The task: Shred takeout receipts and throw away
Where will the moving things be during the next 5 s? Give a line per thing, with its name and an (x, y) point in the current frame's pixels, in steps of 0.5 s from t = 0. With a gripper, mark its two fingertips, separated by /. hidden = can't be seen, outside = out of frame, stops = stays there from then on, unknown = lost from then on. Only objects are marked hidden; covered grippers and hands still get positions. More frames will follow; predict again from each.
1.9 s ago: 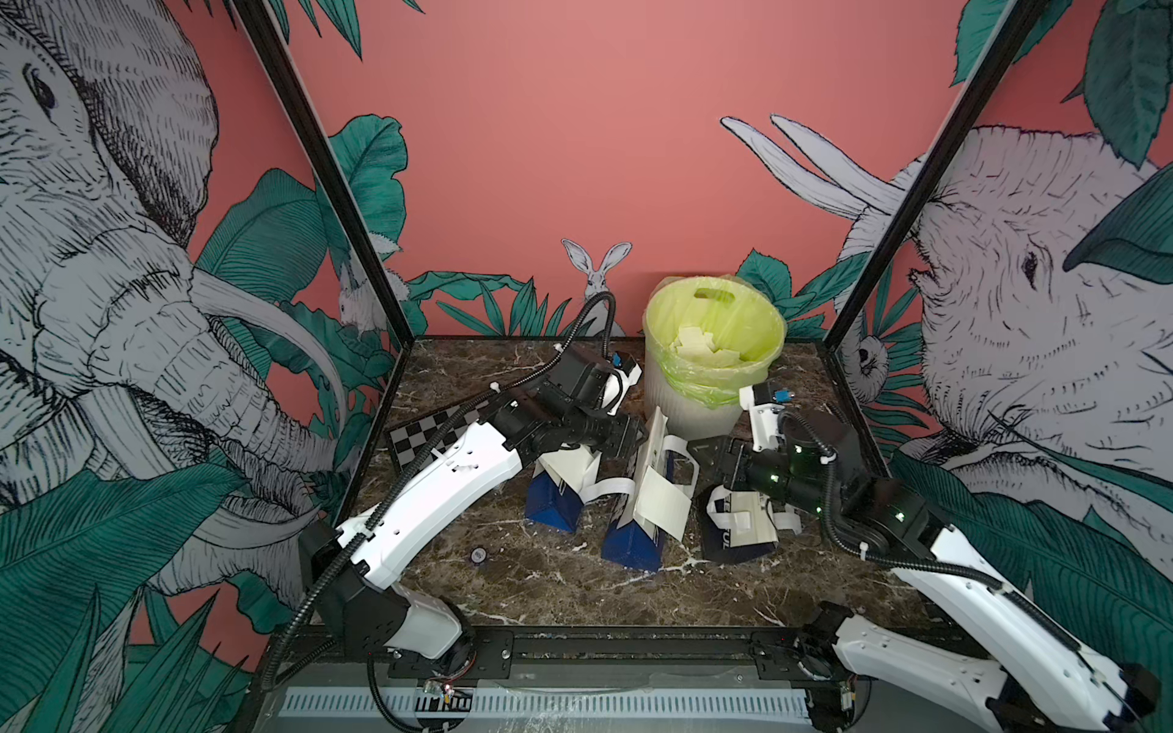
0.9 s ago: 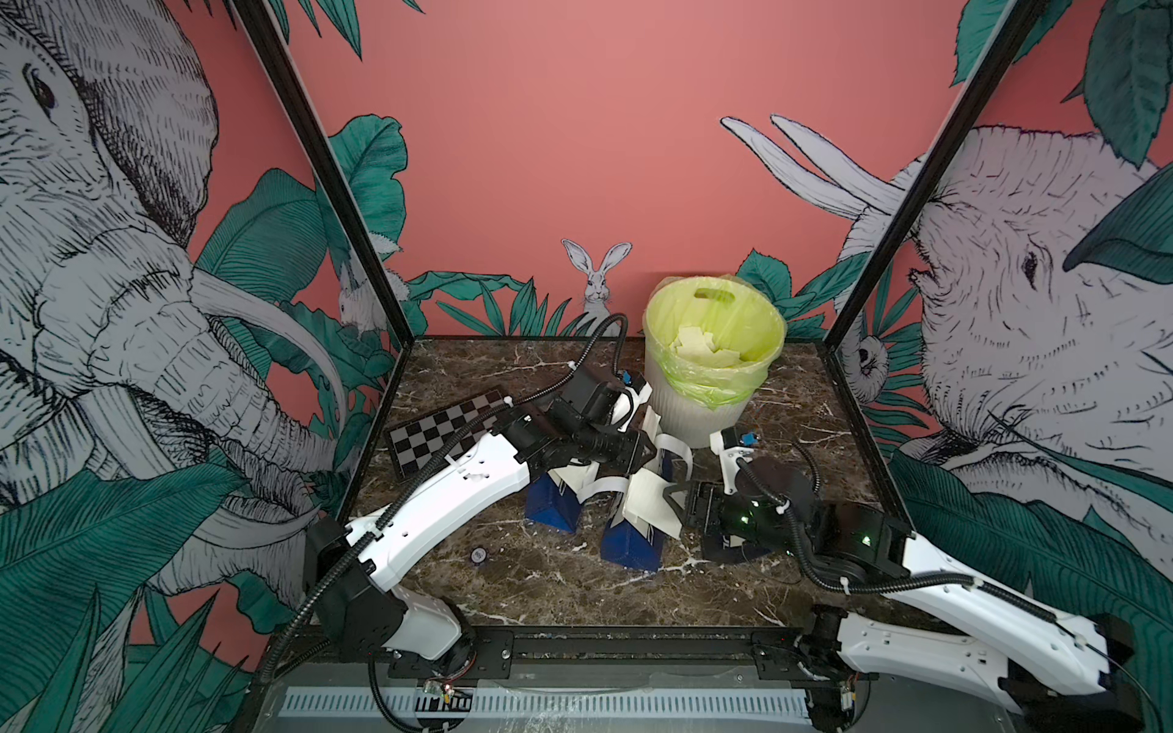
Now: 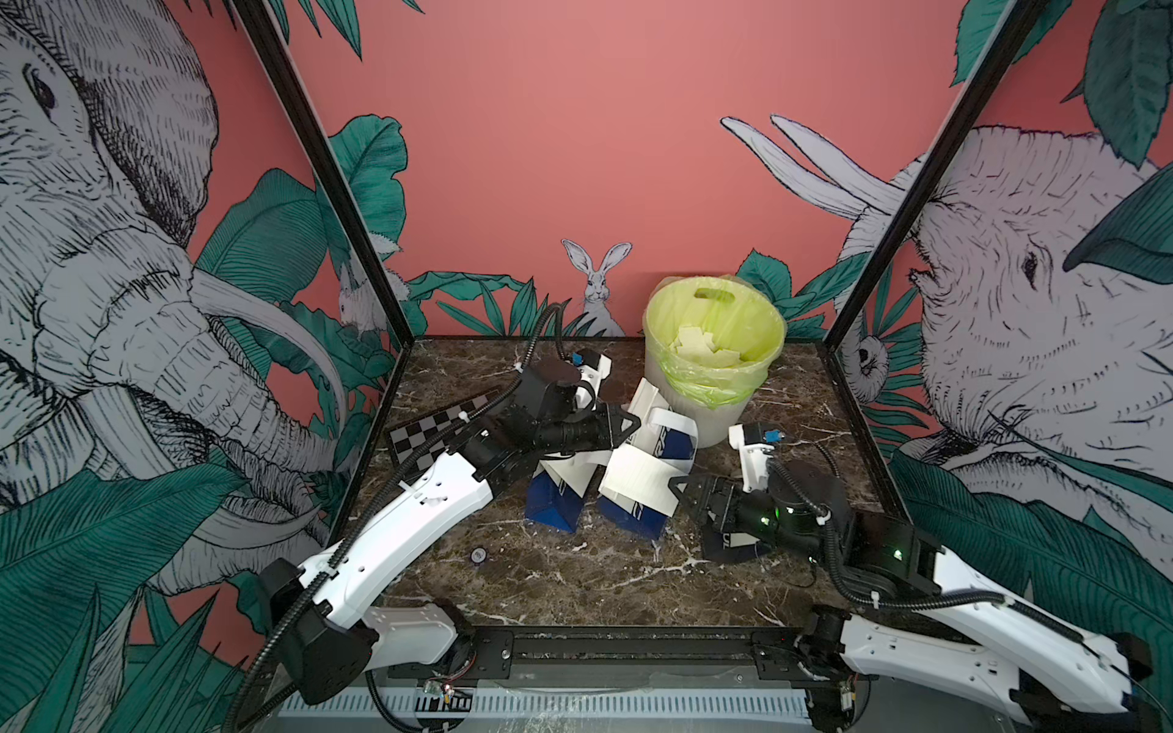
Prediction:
white paper receipt: (643, 478) (650, 476) (655, 482) (662, 475) (668, 464) (676, 433) (687, 389) (698, 345) (689, 357) (675, 375) (672, 376)
robot's left gripper: (639, 424)/(639, 424) (645, 418)/(645, 418) (641, 426)/(641, 426) (632, 426)/(638, 424) (625, 437)/(633, 434) (623, 435)/(632, 433) (609, 382)/(630, 391) (622, 341)/(639, 369) (638, 313)/(662, 375) (663, 334)/(673, 379) (672, 349)/(678, 388)
robot's right gripper: (671, 481)/(700, 484) (653, 482)/(681, 485) (671, 480)/(680, 481) (672, 473)/(673, 474) (669, 458)/(670, 458) (652, 412)/(653, 412) (699, 411)/(700, 410) (714, 363)/(715, 362) (715, 375)/(716, 373) (700, 388)/(701, 386) (700, 389)/(701, 387)

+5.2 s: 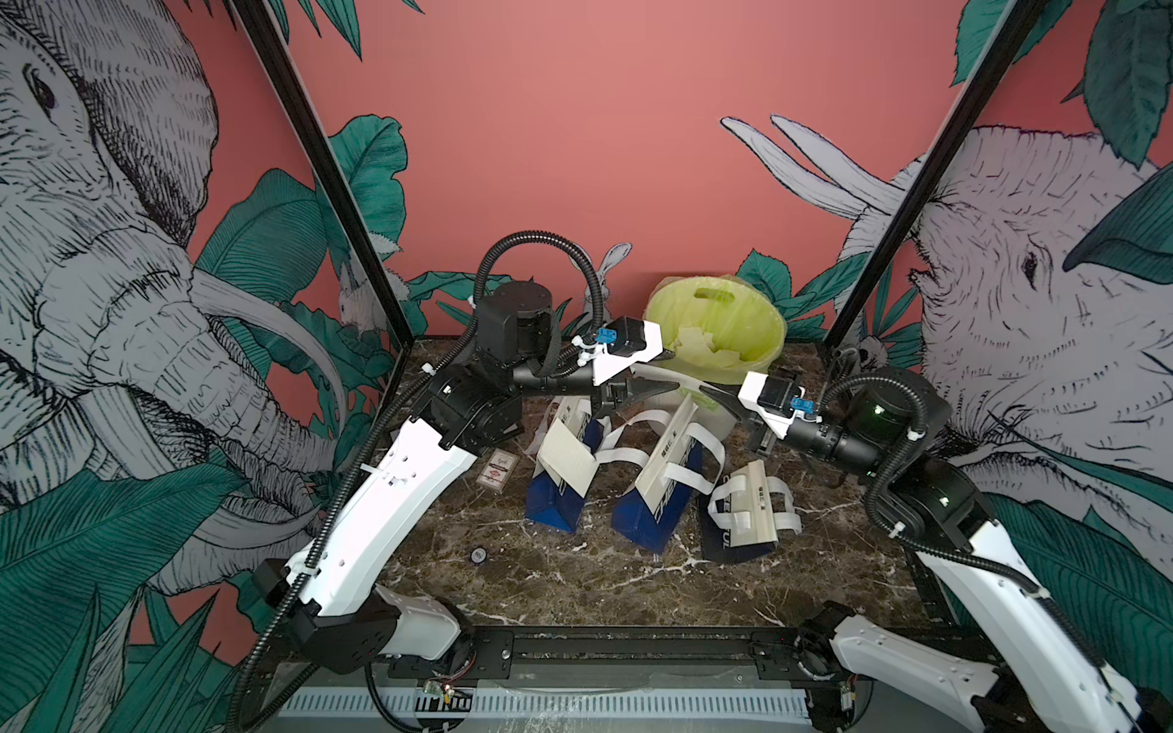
white paper receipt: (671, 376) (674, 379) (679, 389) (683, 395) (684, 397) (684, 398) (684, 398) (684, 396) (679, 394) (675, 394) (677, 374)
robot's left gripper: (675, 357)/(678, 385) (678, 372)/(679, 378) (678, 378)/(678, 379) (680, 393)/(680, 394) (679, 393)/(679, 394) (680, 393)/(680, 394) (680, 393)/(680, 394) (680, 391)/(680, 392) (687, 378)/(688, 378) (687, 368)/(687, 369) (679, 353)/(679, 354)
robot's right gripper: (700, 387)/(701, 386) (701, 382)/(701, 380) (697, 389)/(710, 364) (691, 392)/(699, 371) (685, 400)/(689, 385) (685, 396)/(686, 391) (684, 398)/(687, 387) (684, 394)/(684, 393) (694, 386)/(695, 384) (694, 386)/(695, 384) (692, 395)/(692, 394)

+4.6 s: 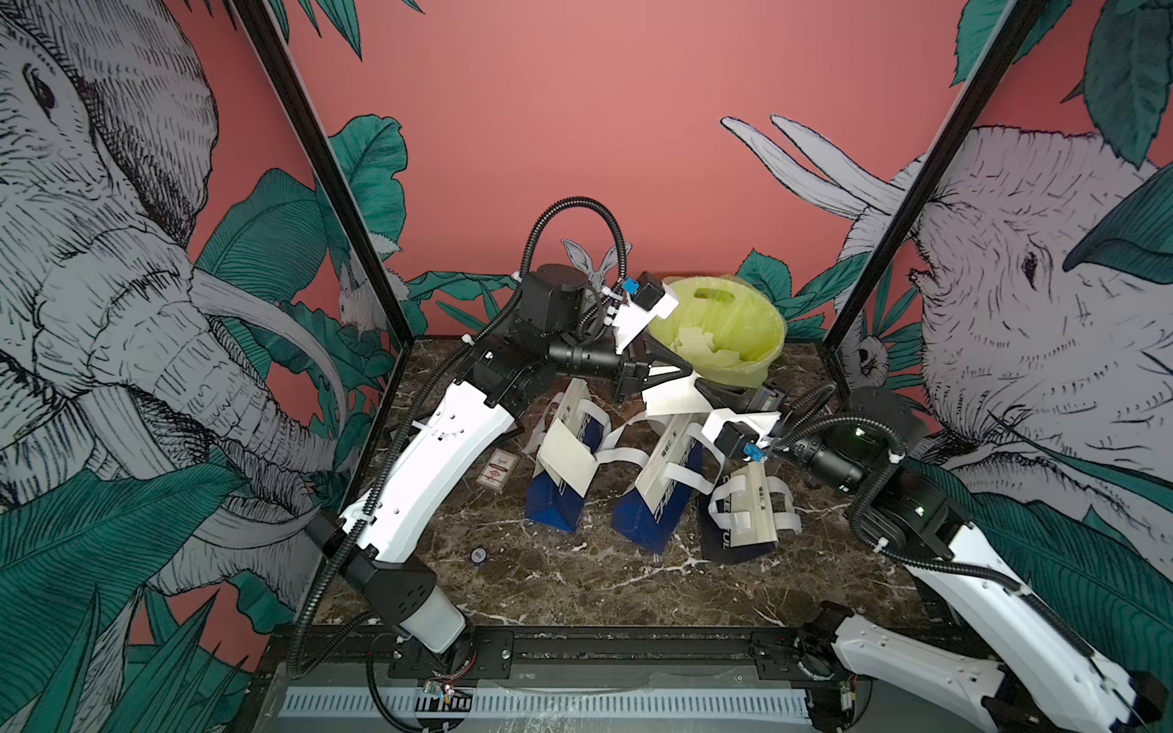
white paper receipt: (674, 394) (678, 367) (682, 340) (697, 311) (717, 288) (713, 289) (709, 290) stops
robot's left gripper: (688, 365)/(688, 366) (666, 361)/(666, 362) (625, 284)/(626, 285) (666, 277)/(666, 277) (690, 279)/(691, 278) (692, 285)/(693, 283) (693, 277)/(694, 275) (691, 273)/(692, 270) stops
robot's right gripper: (694, 386)/(695, 384) (695, 397)/(695, 395) (719, 405)/(720, 403) (750, 290)/(752, 290) (751, 262)/(752, 263) (746, 263)/(746, 263) (739, 269)/(739, 269) (737, 280)/(737, 281) (740, 274)/(740, 274) (729, 273)/(729, 274) (728, 277)/(728, 278)

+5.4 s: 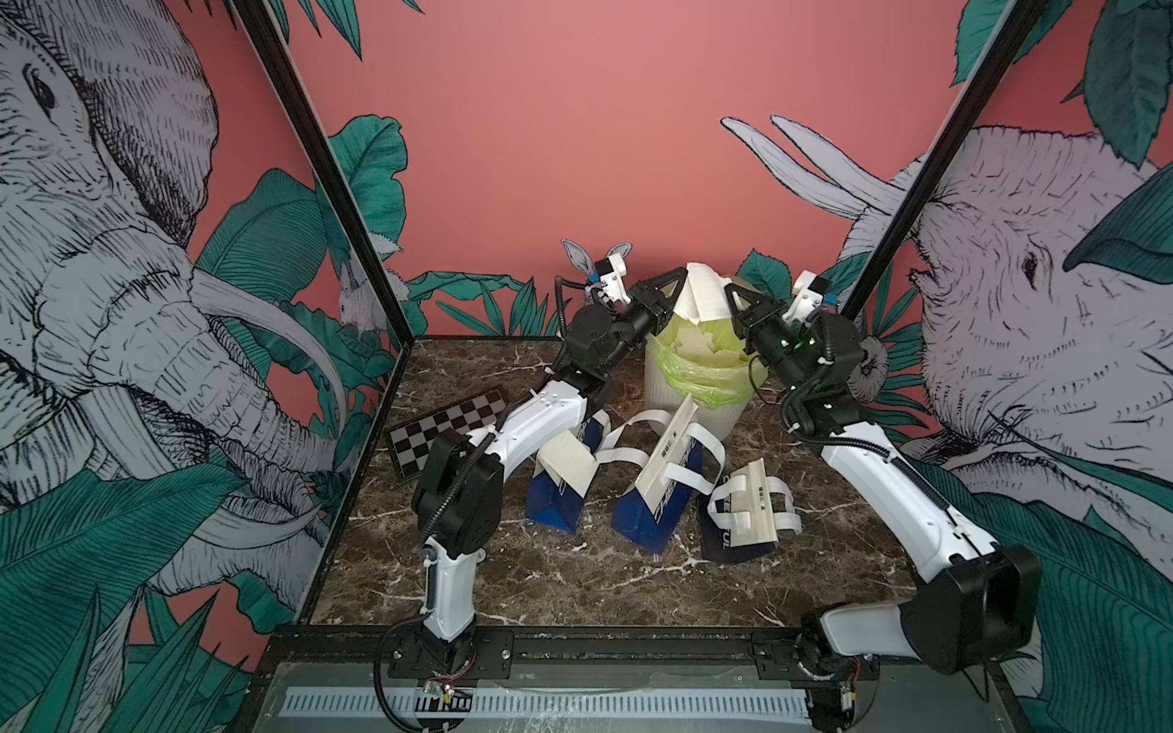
white paper receipt: (702, 293) (702, 302) (700, 302) (698, 301) (698, 302) (697, 302) (702, 306) (701, 319) (701, 328) (702, 338) (701, 340)
robot's left gripper: (686, 274)/(686, 271) (683, 273)/(684, 270) (684, 278)/(684, 274) (678, 281)/(679, 277) (676, 278)/(677, 273) (682, 273)/(683, 267) (695, 269)/(696, 269) (714, 278)/(714, 278) (726, 294)/(726, 295) stops
robot's right gripper: (729, 285)/(729, 286) (729, 289)/(729, 290) (722, 285)/(723, 286) (720, 282)/(720, 282) (716, 286)/(716, 286) (712, 289)/(712, 290) (715, 292)/(720, 299) (733, 326)/(762, 303) (717, 340)/(732, 319) (718, 331)/(725, 321) (721, 322)/(722, 320)

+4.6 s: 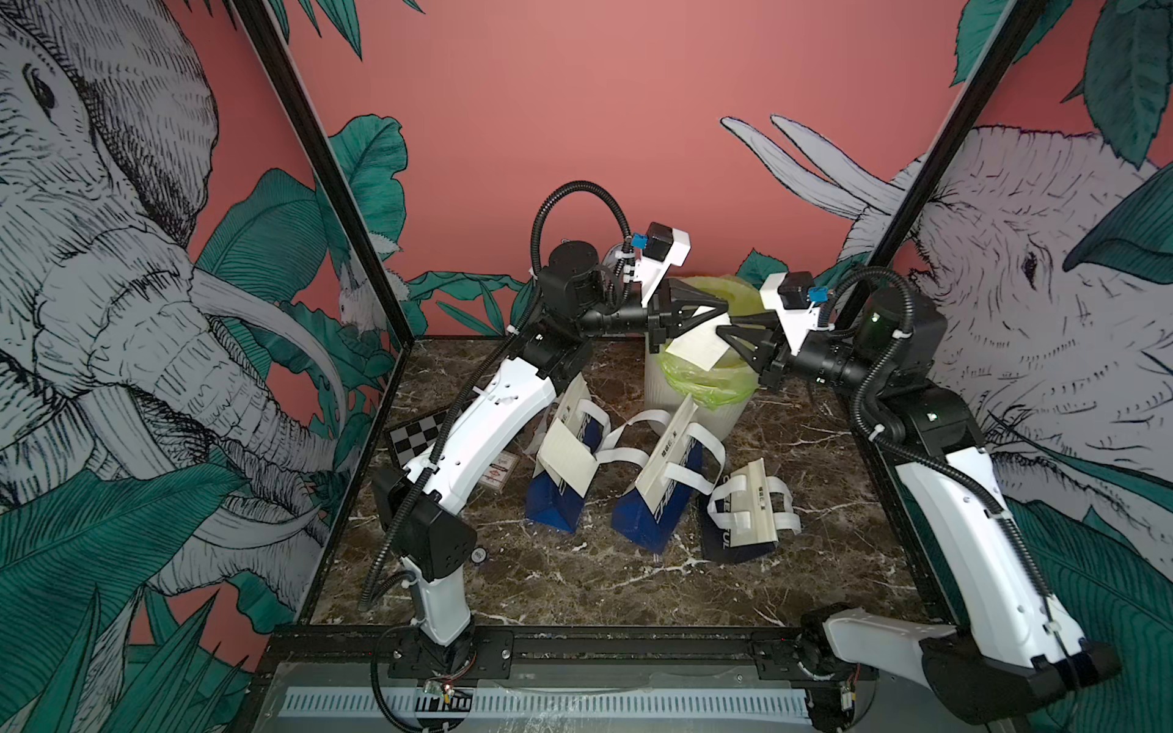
robot's left gripper: (727, 306)/(727, 306) (732, 289)/(732, 289) (688, 267)/(689, 267) (683, 265)/(684, 265) (691, 286)/(709, 289) (680, 295)/(700, 299) (569, 320)/(604, 333) (561, 410)/(584, 418) (566, 406)/(582, 410) (566, 401)/(583, 403) (561, 385)/(581, 387)
robot's right gripper: (717, 329)/(721, 323) (723, 320)/(724, 319) (719, 360)/(720, 359) (736, 304)/(738, 303) (724, 312)/(739, 309) (735, 314)/(756, 312) (684, 363)/(702, 361) (649, 413)/(666, 411) stops

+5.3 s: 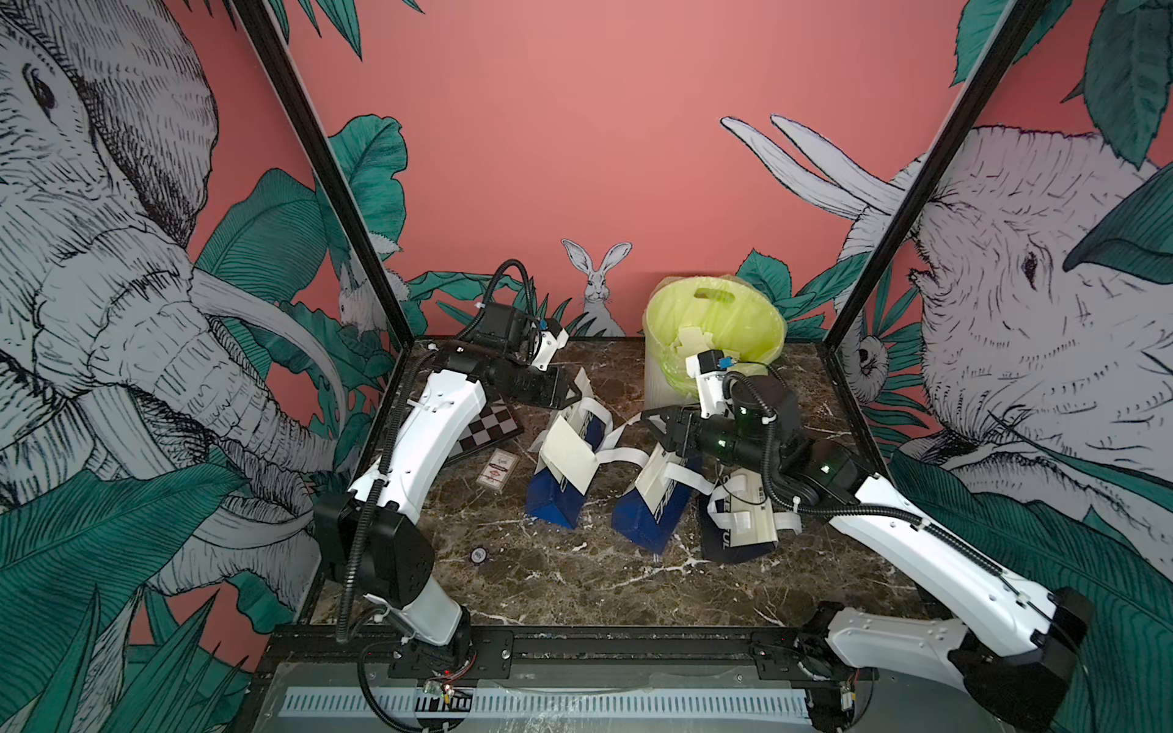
white paper receipt: (568, 453) (564, 451) (561, 420) (562, 391) (566, 387) (568, 392) (570, 396) (577, 402) (596, 397) (633, 383) (710, 344)
blue and white takeout bag: (568, 453) (569, 449) (569, 403) (565, 372) (564, 374) (565, 380) (566, 387) (555, 420) (555, 432) (565, 436) (573, 438)
robot's left gripper: (562, 395)/(580, 397) (573, 403)/(573, 403) (560, 357)/(561, 357) (546, 324)/(546, 323) (547, 325)/(548, 325) (549, 334)/(549, 334) (547, 344)/(547, 344) (547, 373)/(548, 373) (552, 387)/(552, 387) (557, 392)/(571, 389) (563, 321)/(589, 344)
robot's right gripper: (643, 415)/(660, 413) (640, 415)/(658, 413) (629, 403)/(652, 400) (607, 399)/(627, 397) (588, 395)/(601, 396) (600, 385)/(602, 385) (596, 389)/(596, 389) (601, 394)/(602, 394) (609, 395)/(610, 395) (644, 387)/(645, 386) (734, 340)/(735, 339)

